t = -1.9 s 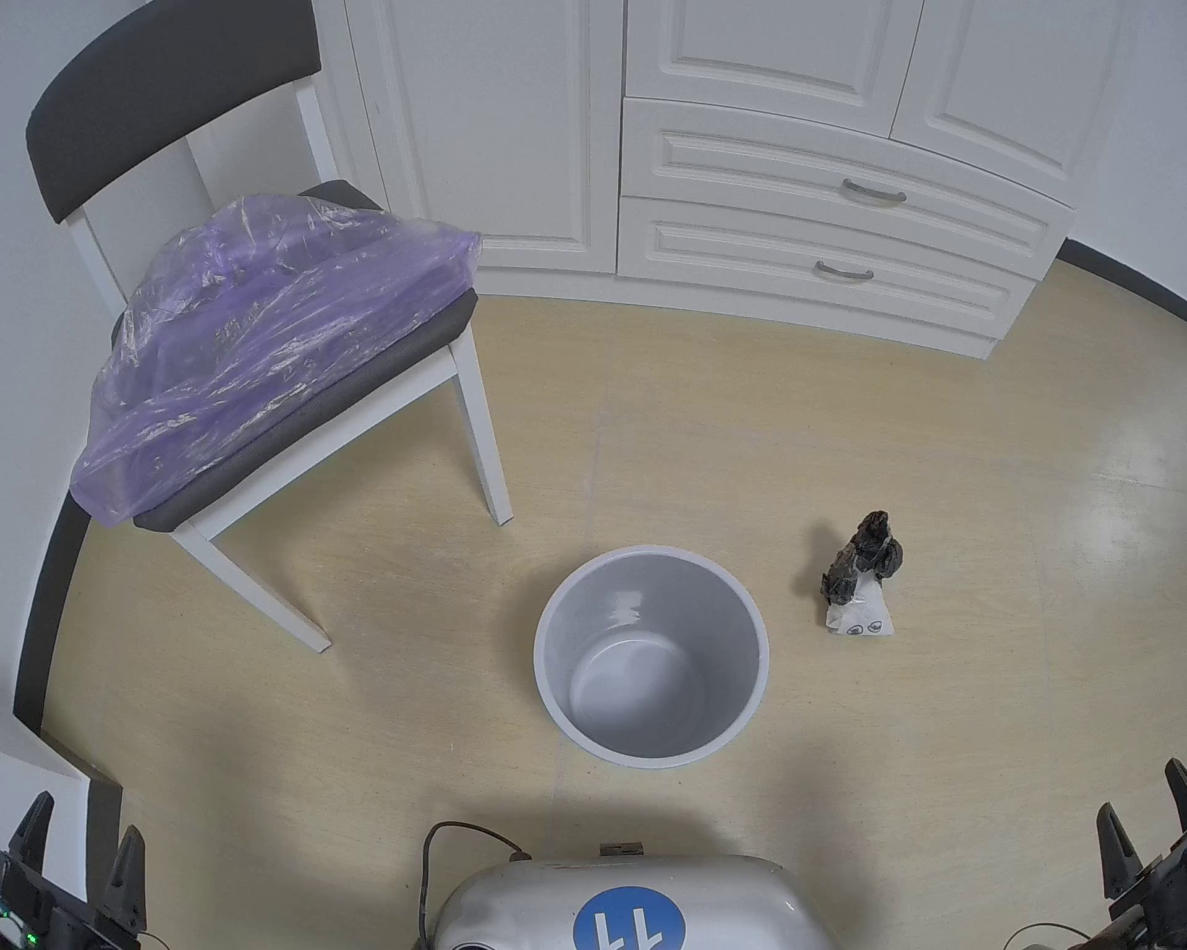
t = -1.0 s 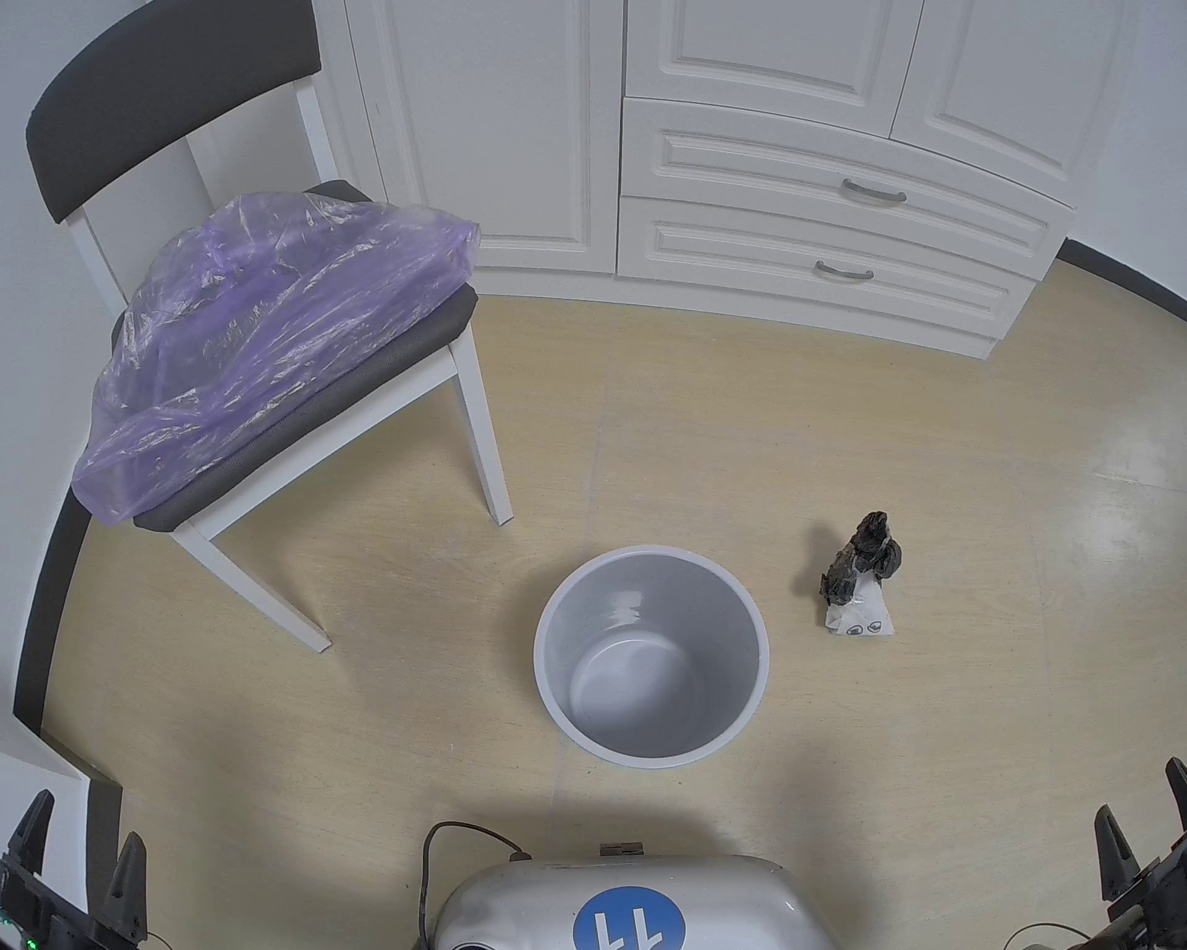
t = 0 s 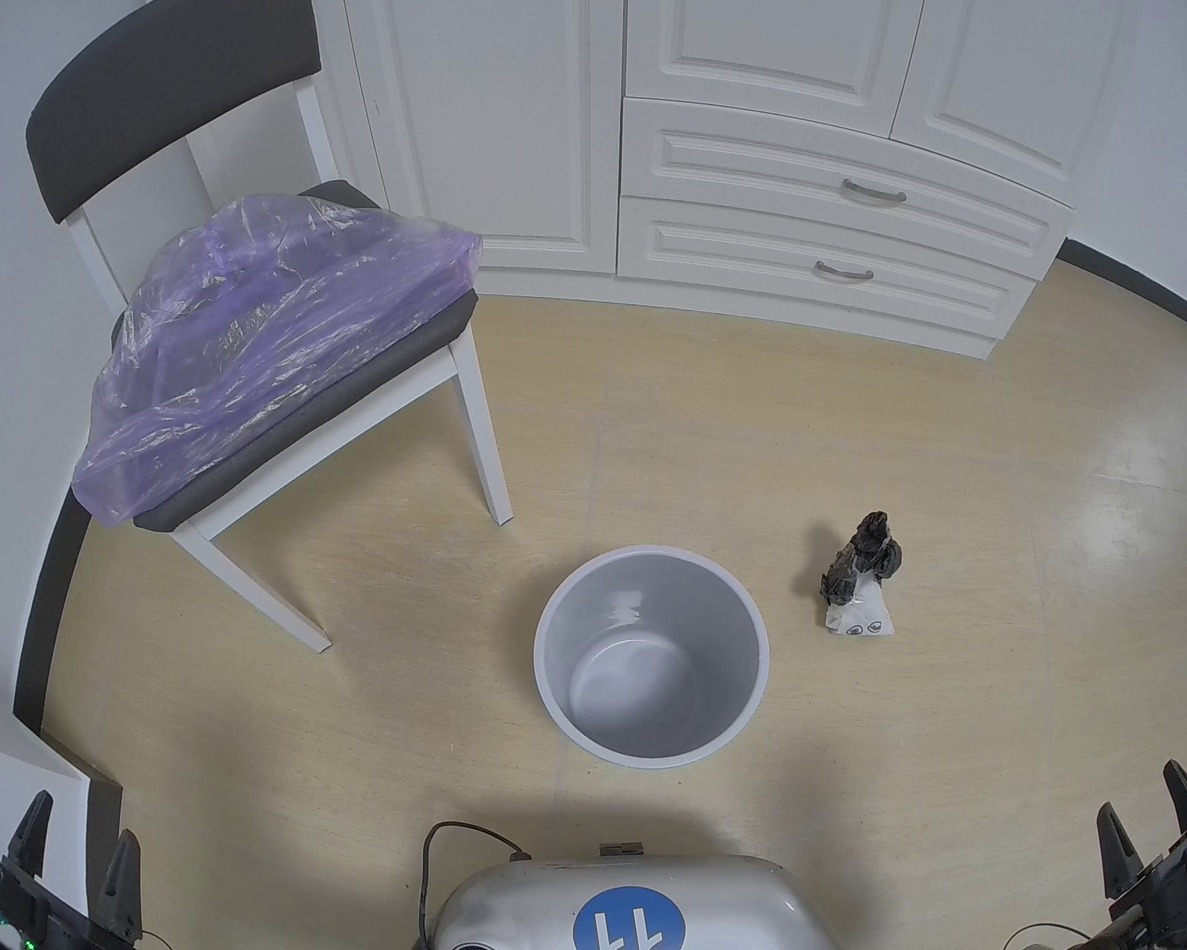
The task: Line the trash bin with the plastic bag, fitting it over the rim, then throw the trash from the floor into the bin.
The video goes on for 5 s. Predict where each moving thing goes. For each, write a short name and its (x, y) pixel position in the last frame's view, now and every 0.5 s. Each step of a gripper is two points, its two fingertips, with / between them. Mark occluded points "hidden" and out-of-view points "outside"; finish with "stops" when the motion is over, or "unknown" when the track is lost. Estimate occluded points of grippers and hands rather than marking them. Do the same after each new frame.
robot's left gripper: (49, 796)/(128, 832) (47, 795)/(125, 830) (51, 793)/(137, 839) (42, 792)/(120, 825) (8, 725)/(85, 782) (5, 641)/(92, 666) (7, 530)/(95, 551) (32, 521)/(114, 535) (39, 478)/(116, 483) stops
robot's right gripper: (1106, 808)/(1167, 767) (1108, 805)/(1172, 764) (1112, 801)/(1176, 754) (1157, 763)/outside (1179, 703)/outside (1144, 544)/outside (1069, 443)/(1137, 446) (1003, 452)/(1079, 453) (947, 461)/(1031, 459) (937, 470)/(1022, 466) (933, 471)/(1018, 466)

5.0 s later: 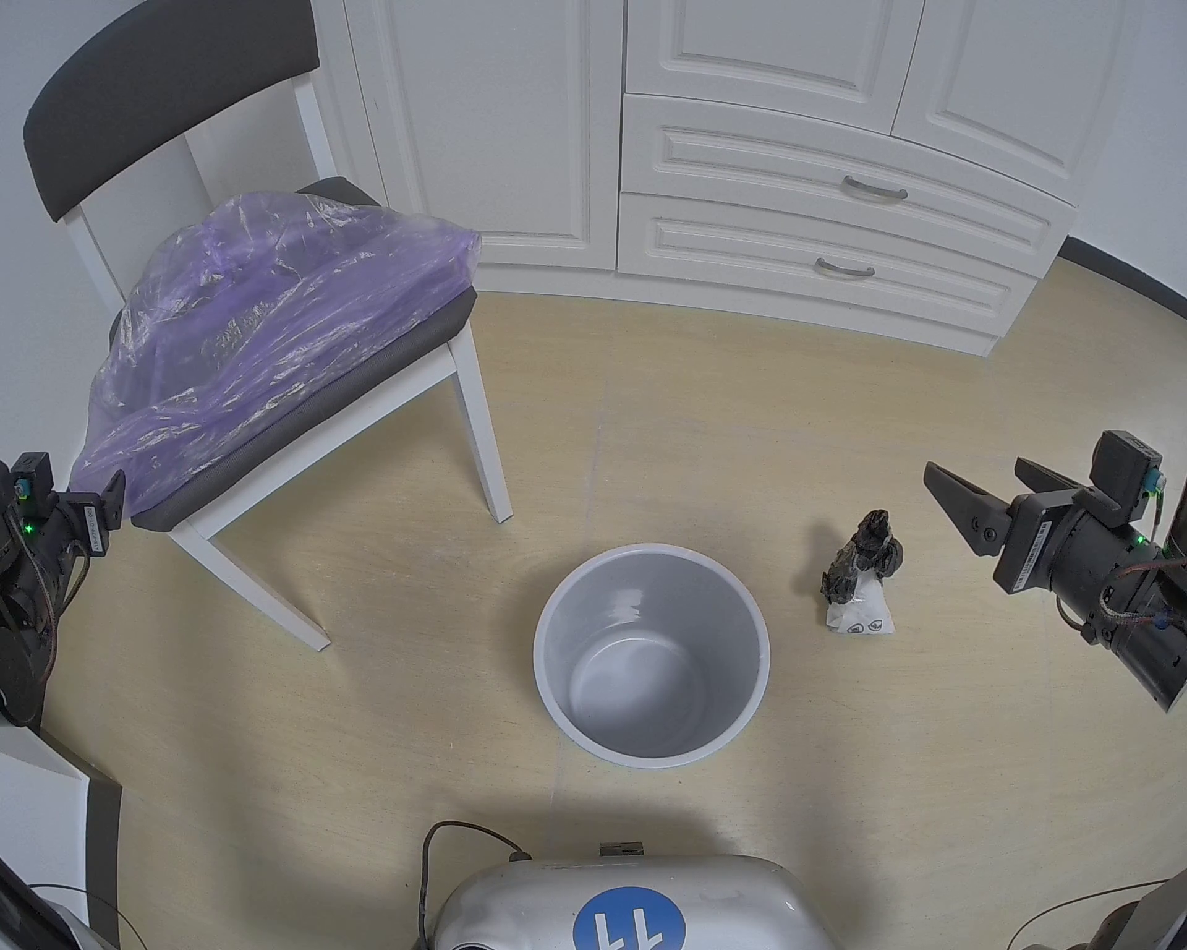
purple plastic bag: (269, 340) (267, 336) (267, 330) (278, 327) (280, 313) (306, 320) (352, 364) (362, 380) (373, 427) (389, 499) (406, 557)
robot's left gripper: (42, 477)/(115, 477) (78, 474)/(82, 474) (75, 443)/(79, 443) (101, 441)/(106, 441) (86, 386)/(91, 386) (156, 356)/(161, 358) (274, 355)/(282, 358) (282, 365)/(290, 369) (287, 387)/(295, 392) (277, 380)/(285, 385) (274, 376)/(283, 382)
robot's right gripper: (933, 471)/(1018, 466) (927, 477)/(1013, 471) (910, 426)/(1006, 422) (886, 487)/(983, 439) (896, 496)/(991, 447) (881, 519)/(972, 457) (822, 532)/(932, 473) (723, 544)/(849, 495) (686, 581)/(812, 528) (645, 628)/(768, 572) (650, 671)/(768, 607)

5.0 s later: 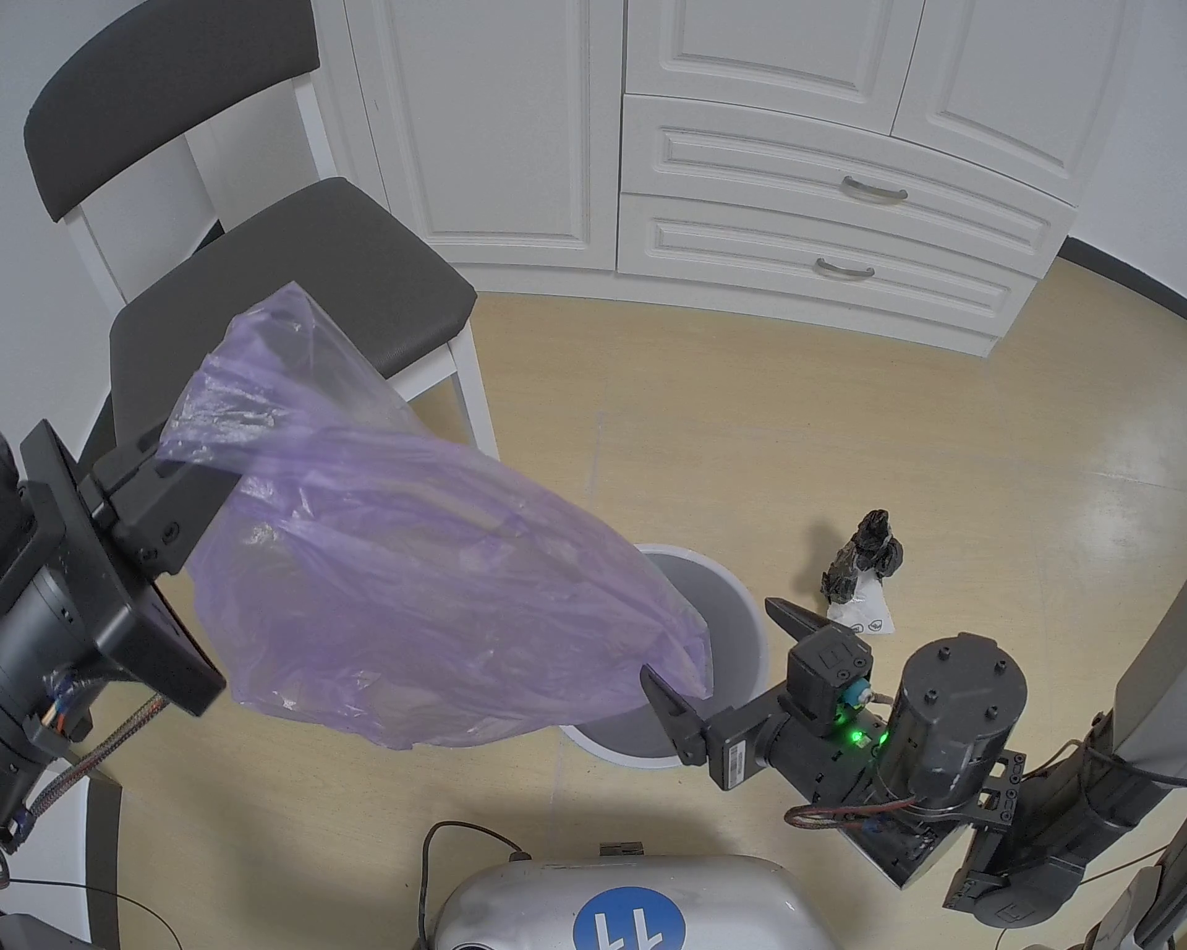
purple plastic bag: (406, 557) (403, 544) (378, 506) (364, 496) (346, 487) (324, 479) (303, 472) (286, 464) (282, 461) stops
robot's left gripper: (274, 376)/(283, 382) (271, 376)/(279, 381) (233, 338)/(240, 343) (221, 333)/(228, 338) (207, 322)/(213, 327) (179, 278)/(184, 281) (149, 219)/(153, 221) (144, 200)/(148, 201) (142, 186)/(147, 186) stops
robot's right gripper: (650, 671)/(768, 607) (746, 727)/(850, 630) (675, 661)/(787, 602) (657, 632)/(768, 582) (651, 649)/(755, 601) (597, 695)/(682, 663) (546, 730)/(635, 697) (507, 709)/(602, 692) (492, 730)/(584, 718) (489, 661)/(586, 660) (477, 685)/(572, 684)

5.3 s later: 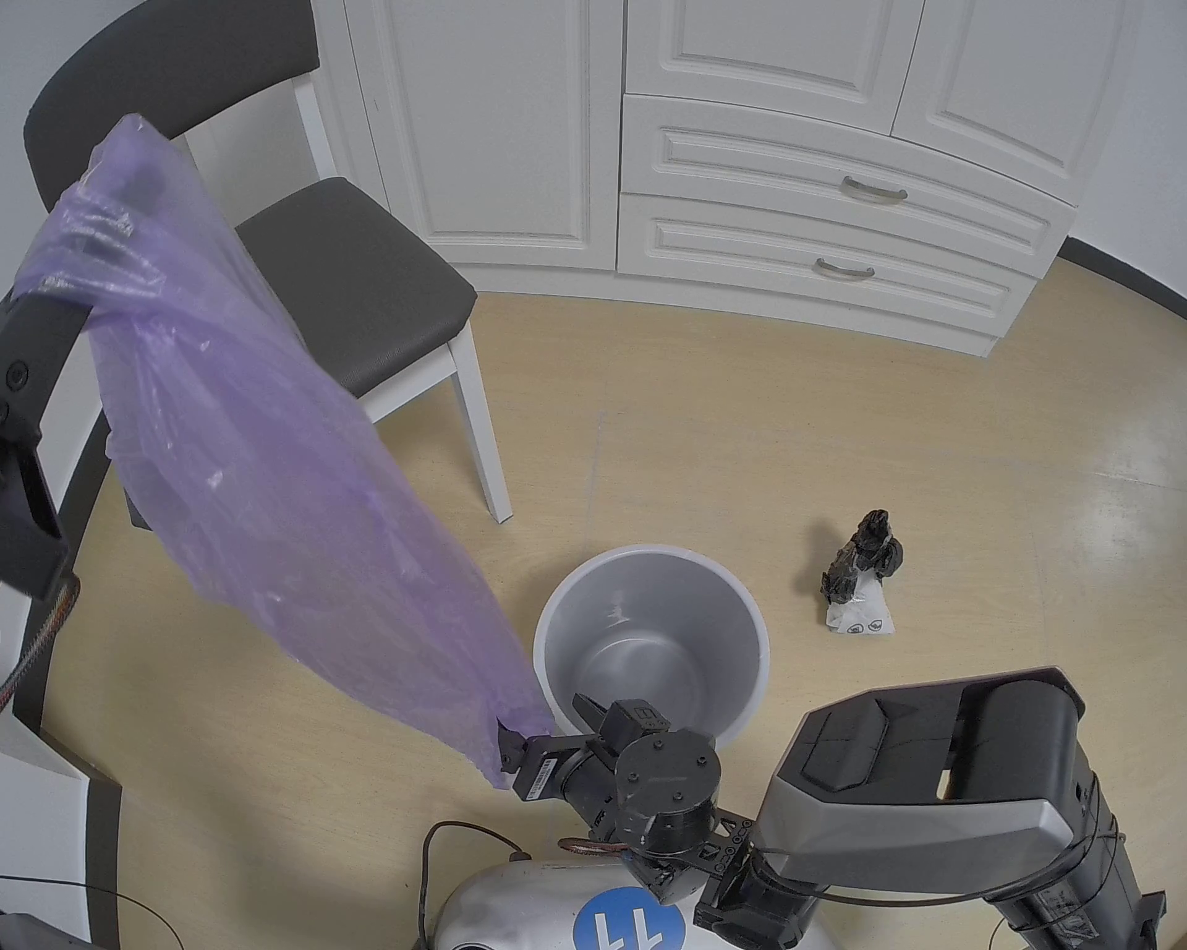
purple plastic bag: (273, 456) (280, 470) (303, 472) (308, 459) (307, 455) (312, 461) (310, 469) (302, 479) (308, 478) (354, 509) (501, 552)
robot's left gripper: (144, 178)/(149, 178) (138, 184)/(142, 184) (165, 235)/(170, 236) (165, 215)/(171, 216) (166, 213)/(171, 214) (163, 207)/(168, 207) (163, 206)/(168, 206) (162, 204)/(167, 204) (164, 207)/(169, 207) (178, 227)/(184, 228) (303, 395)/(311, 399)
robot's right gripper: (483, 702)/(576, 700) (532, 692)/(622, 680) (589, 608)/(671, 614) (580, 570)/(656, 607) (577, 567)/(652, 605) (571, 566)/(637, 601) (583, 634)/(646, 659) (584, 638)/(647, 663) (603, 646)/(606, 647) (621, 606)/(624, 607) (743, 471)/(748, 471)

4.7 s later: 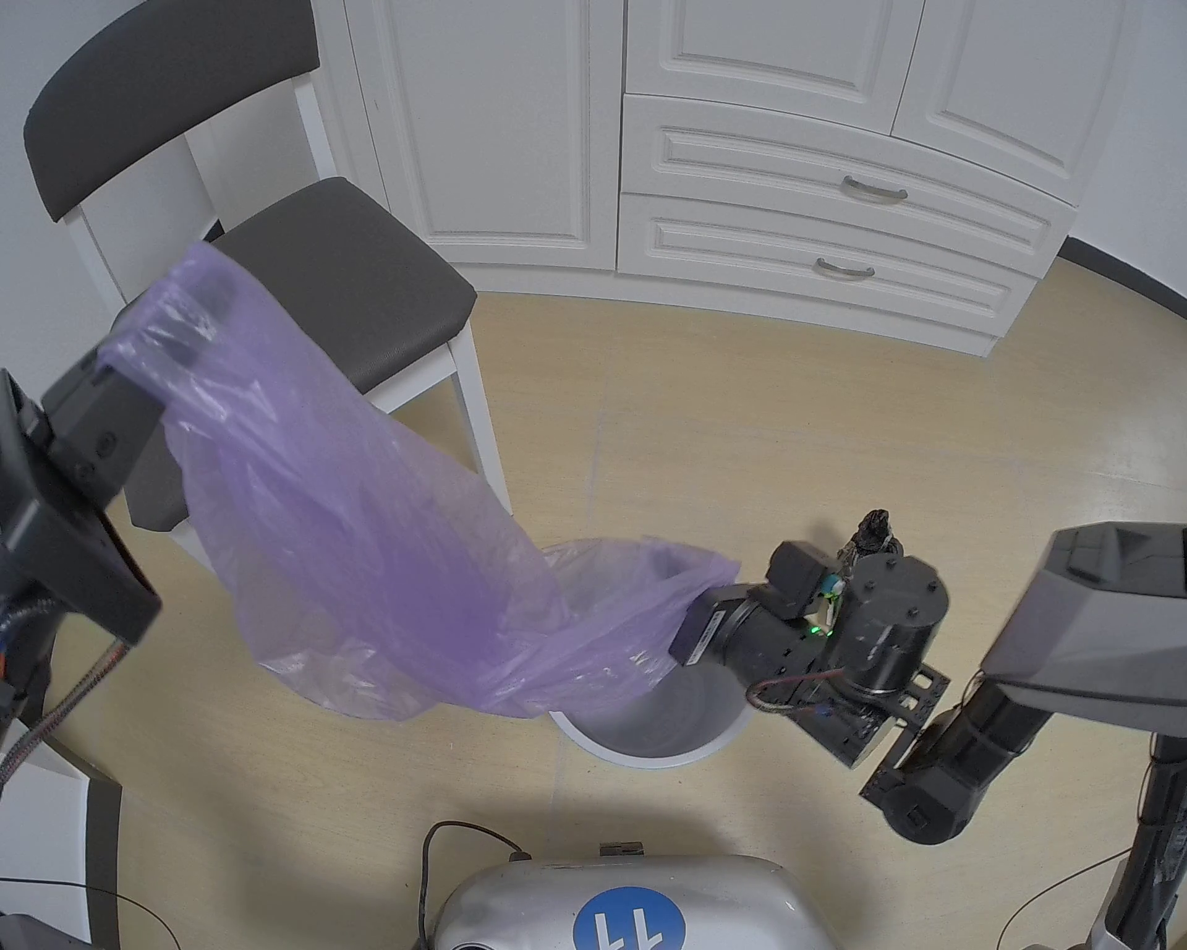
purple plastic bag: (382, 531) (581, 566) (653, 597) (644, 622) (642, 637) (641, 653) (641, 628) (655, 510) (654, 588) (658, 627) (653, 575)
robot's left gripper: (220, 282)/(226, 284) (346, 440)/(354, 445) (355, 507)/(361, 511) (322, 519)/(328, 523) (315, 529)/(321, 533) (326, 528)/(332, 532) (384, 486)/(390, 488) (413, 417)/(419, 417) (367, 536)/(373, 539) (340, 539)/(346, 542) (362, 478)/(368, 480)
robot's right gripper: (657, 559)/(662, 559) (794, 472)/(799, 471) (921, 487)/(927, 484) (955, 573)/(961, 569) (958, 601)/(963, 597) (959, 598)/(964, 593) (919, 547)/(924, 544) (900, 377)/(906, 377) (950, 561)/(955, 558) (982, 569)/(986, 566) (969, 562)/(973, 559)

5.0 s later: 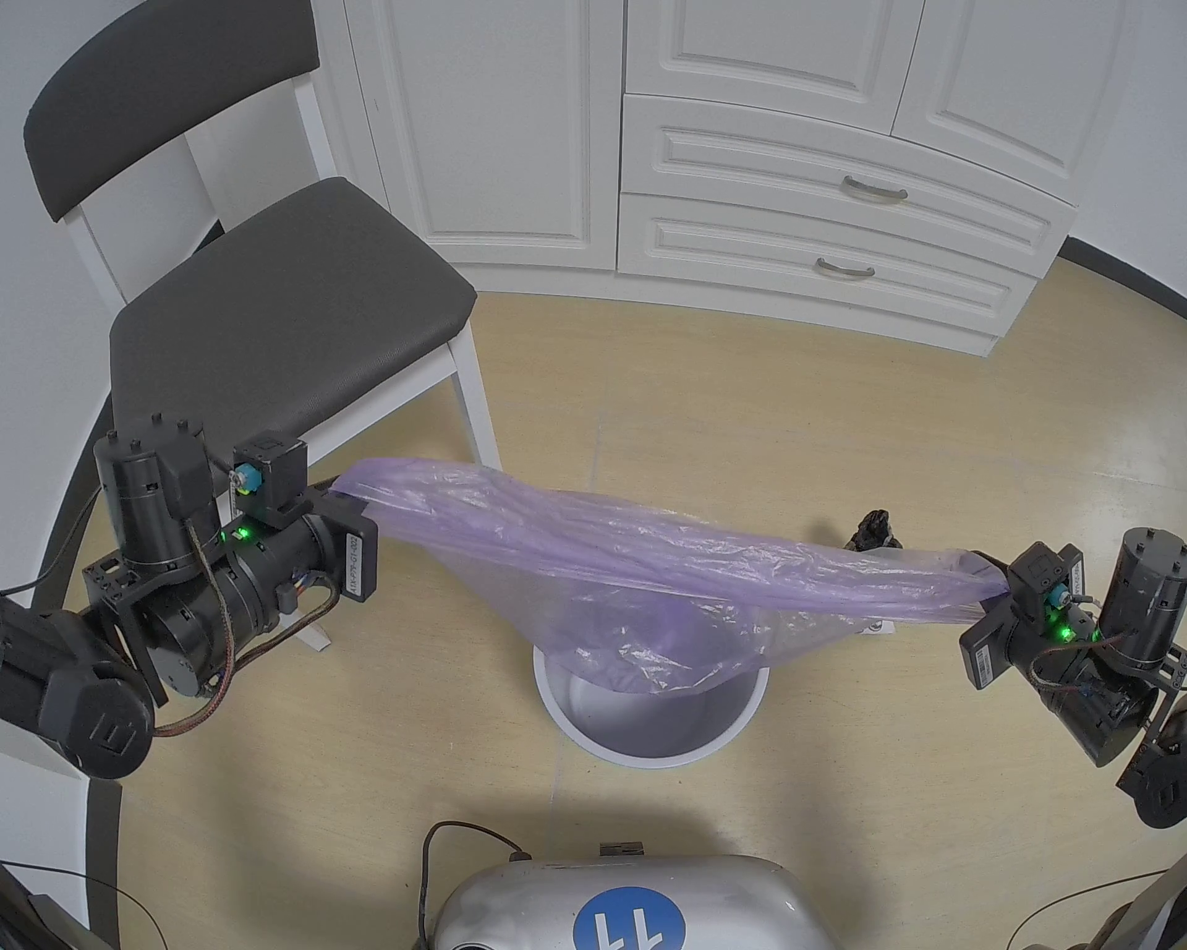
purple plastic bag: (653, 575) (688, 584) (692, 607) (698, 635) (665, 641) (643, 652) (649, 655) (656, 658) (658, 659) (662, 656) (666, 648)
robot's left gripper: (362, 478)/(368, 480) (440, 480)/(447, 482) (538, 495)/(546, 499) (576, 539)/(584, 544) (670, 601)/(678, 605) (700, 637)/(707, 641) (701, 631)/(708, 634) (692, 622)/(699, 624) (685, 601)/(691, 602) (662, 603)/(668, 604) (530, 547)/(535, 548)
robot's right gripper: (969, 562)/(973, 559) (931, 516)/(936, 512) (861, 554)/(867, 550) (859, 583)/(865, 578) (741, 612)/(746, 608) (713, 612)/(719, 609) (720, 604)/(725, 601) (726, 584)/(731, 583) (737, 577)/(742, 576) (744, 577)/(748, 576) (814, 539)/(818, 538)

